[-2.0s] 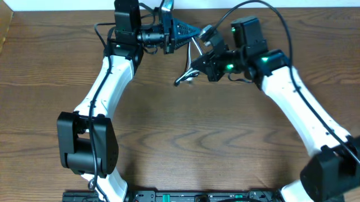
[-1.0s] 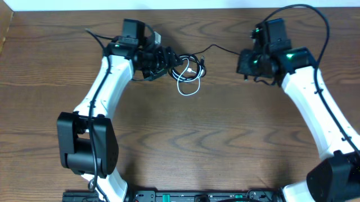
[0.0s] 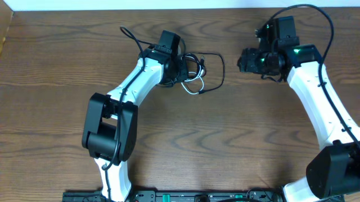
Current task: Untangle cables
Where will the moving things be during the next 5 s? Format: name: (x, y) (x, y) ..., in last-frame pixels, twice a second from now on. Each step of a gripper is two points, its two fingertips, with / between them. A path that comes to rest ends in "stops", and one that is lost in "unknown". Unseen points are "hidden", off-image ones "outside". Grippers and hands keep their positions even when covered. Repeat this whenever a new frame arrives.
white cable: (192, 79) (189, 89) (188, 84) (189, 83) (185, 79) (176, 71) (168, 75) (168, 83) (170, 82) (172, 84) (177, 89)
black cable A: (203, 71) (200, 88) (200, 90) (198, 100) (195, 98) (187, 91) (183, 90) (181, 90) (180, 90) (181, 91) (182, 95)
black cable B: (191, 68) (183, 94) (185, 85) (185, 86) (184, 82) (179, 73) (178, 78) (175, 80) (173, 79) (175, 82) (180, 87)
robot's left gripper: (183, 77)/(184, 77) (184, 65)/(184, 65) (192, 64)/(192, 63) (192, 54)/(192, 54) (191, 41)/(191, 40) (191, 32)/(191, 31) (166, 39)/(166, 38) (140, 70)/(143, 68) (130, 79)/(134, 77) (162, 94)/(169, 91) (164, 94)/(165, 93)
robot's right gripper: (238, 62)/(255, 64) (214, 65)/(229, 62) (196, 81)/(206, 75) (188, 86)/(194, 80) (183, 89)/(189, 85) (190, 90)/(190, 90) (207, 90)/(207, 90) (209, 90)/(209, 90) (211, 90)/(212, 90) stops

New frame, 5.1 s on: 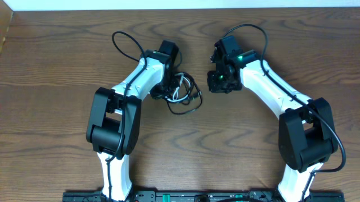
white cable: (178, 90) (182, 83) (189, 86) (193, 100) (191, 99) (191, 99) (191, 99) (191, 99) (190, 101) (196, 107) (205, 113)
black cable A: (182, 95) (177, 98) (180, 103) (191, 109) (191, 108) (191, 108) (191, 108) (191, 108) (190, 110) (194, 116) (201, 122)
black cable B: (181, 89) (180, 88) (183, 92) (190, 101) (191, 100) (191, 100) (191, 100) (191, 100) (192, 102) (198, 106) (207, 112)
robot's left gripper: (165, 94)/(166, 94) (163, 63)/(164, 62) (183, 63)/(184, 62) (189, 61)/(190, 60) (171, 74)/(176, 72) (164, 100)/(169, 98) (165, 100)/(170, 99) (171, 93)/(179, 92) (173, 95)/(174, 95) (189, 101)/(190, 101) (189, 91)/(190, 90)
robot's right gripper: (211, 88)/(214, 88) (216, 63)/(223, 61) (205, 67)/(214, 63) (193, 80)/(201, 74) (203, 74)/(215, 72) (206, 75)/(220, 73) (207, 74)/(221, 72) (206, 74)/(221, 71) (206, 74)/(221, 71) (206, 75)/(221, 73) (206, 74)/(224, 71)

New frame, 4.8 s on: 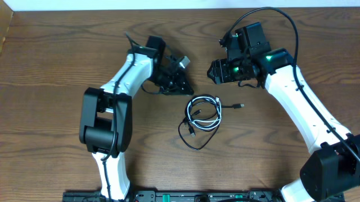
robot's left gripper: (193, 94)/(193, 94) (175, 82)/(176, 82) (163, 71)/(164, 71) (163, 70)/(164, 70) (163, 70)/(164, 70) (166, 71)/(167, 71) (165, 71)/(166, 71) (173, 78)/(174, 78) (161, 76)/(162, 76) stops

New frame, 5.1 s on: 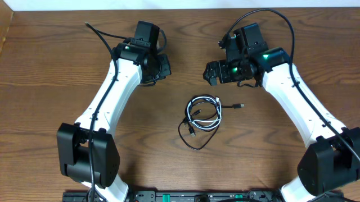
white cable: (205, 113) (205, 113) (205, 113) (205, 113) (205, 113) (205, 113) (204, 113) (205, 114) (208, 113) (210, 96) (206, 78)
black cable A: (201, 122) (201, 122) (201, 122) (201, 122) (201, 122) (201, 122) (200, 122) (201, 121) (204, 121) (203, 105) (196, 89)
black cable B: (207, 112) (207, 112) (207, 112) (207, 112) (207, 112) (207, 112) (206, 112) (207, 112) (210, 111) (209, 93) (202, 74)
robot's left gripper: (162, 73)/(163, 73) (164, 72)/(165, 71) (166, 71)/(167, 71) (174, 81)/(175, 81) (178, 92)/(181, 92) (185, 100)/(188, 99) (186, 107)/(189, 107) (184, 109)/(188, 109) (188, 108)/(194, 108) (200, 95)/(200, 95) (202, 71)/(202, 71)
robot's right gripper: (204, 76)/(229, 72) (204, 76)/(229, 72) (204, 76)/(229, 72) (204, 76)/(229, 72) (222, 63)/(242, 66) (237, 59)/(256, 65) (237, 61)/(256, 67) (236, 64)/(256, 69) (237, 64)/(259, 69) (237, 66)/(255, 70) (225, 59)/(232, 60)

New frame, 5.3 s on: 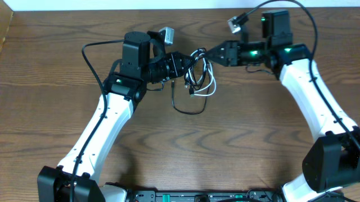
white cable: (201, 74) (203, 72) (204, 69) (217, 71) (218, 74) (216, 74) (220, 75) (212, 81) (205, 80) (204, 72) (203, 64)
black cable A: (192, 86) (200, 81) (207, 75) (215, 72) (213, 71) (214, 68) (215, 74) (205, 85) (198, 86) (194, 79) (191, 72)
black cable B: (197, 71) (205, 72) (213, 74) (222, 71) (220, 64) (221, 63) (228, 66) (232, 81) (228, 85) (220, 78) (211, 70)
robot's left gripper: (193, 60)/(194, 60) (191, 57)/(191, 57) (190, 57)/(190, 57) (153, 75)/(155, 74) (196, 65)/(217, 68) (216, 66)/(218, 66) (195, 71)/(197, 70) (203, 92)/(204, 92) (203, 51)/(204, 51) (204, 58)/(205, 59) (202, 44)/(203, 45)
robot's right gripper: (204, 55)/(210, 56) (192, 53)/(199, 56) (198, 66)/(199, 67) (237, 57)/(237, 57) (223, 51)/(223, 51) (221, 57)/(221, 57) (236, 63)/(236, 63) (281, 49)/(284, 55) (229, 68)/(238, 74) (242, 57)/(251, 66) (226, 90)/(231, 94)

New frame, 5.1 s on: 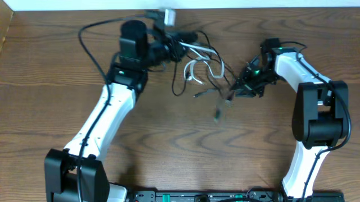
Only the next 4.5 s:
white cable: (202, 63) (187, 68) (189, 74) (189, 91) (187, 101) (185, 104) (187, 105) (190, 98) (202, 73) (223, 46)
black cable A: (190, 70) (181, 78) (182, 90) (179, 109) (178, 118) (177, 118) (177, 118) (177, 117) (179, 110) (185, 100)
black cable B: (209, 68) (200, 72) (202, 77) (207, 92) (207, 101) (203, 103) (203, 103) (205, 105) (206, 100) (209, 94)
robot's left gripper: (194, 34)/(195, 34) (183, 39)/(184, 39) (188, 57)/(189, 57) (190, 75)/(196, 75) (179, 89)/(194, 95) (167, 99)/(185, 101) (164, 105)/(183, 106) (162, 118)/(181, 118) (169, 97)/(187, 100) (150, 83)/(175, 79)
robot's right gripper: (233, 90)/(237, 93) (242, 72)/(254, 77) (198, 66)/(209, 52) (224, 52)/(224, 52) (223, 53)/(235, 52) (196, 89)/(204, 70) (190, 106)/(192, 85) (192, 76)/(192, 76) (211, 62)/(211, 62) outside

